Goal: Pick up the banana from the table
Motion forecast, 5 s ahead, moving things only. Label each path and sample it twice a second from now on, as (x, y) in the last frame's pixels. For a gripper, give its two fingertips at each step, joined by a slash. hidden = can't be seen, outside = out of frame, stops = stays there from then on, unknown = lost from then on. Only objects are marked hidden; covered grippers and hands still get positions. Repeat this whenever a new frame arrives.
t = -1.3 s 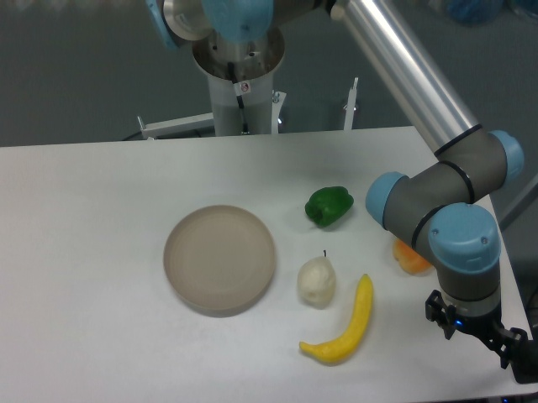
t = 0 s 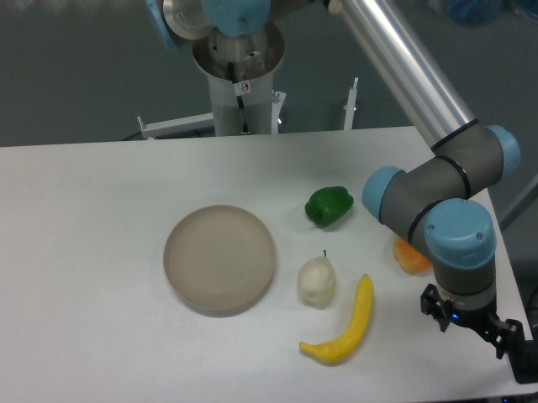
yellow banana: (347, 330) (347, 330) (347, 330) (347, 330) (347, 330) (346, 330) (349, 334) (360, 334) (406, 327) (435, 316) (451, 306)
black robot gripper: (443, 330)/(499, 358) (405, 327)/(459, 352) (367, 323)/(419, 346) (329, 320)/(378, 341) (329, 322)/(374, 342) (336, 327)/(367, 341) (345, 332)/(365, 340) (357, 332)/(378, 341) (404, 325)/(427, 336) (433, 314)/(456, 326) (449, 306)/(472, 317)

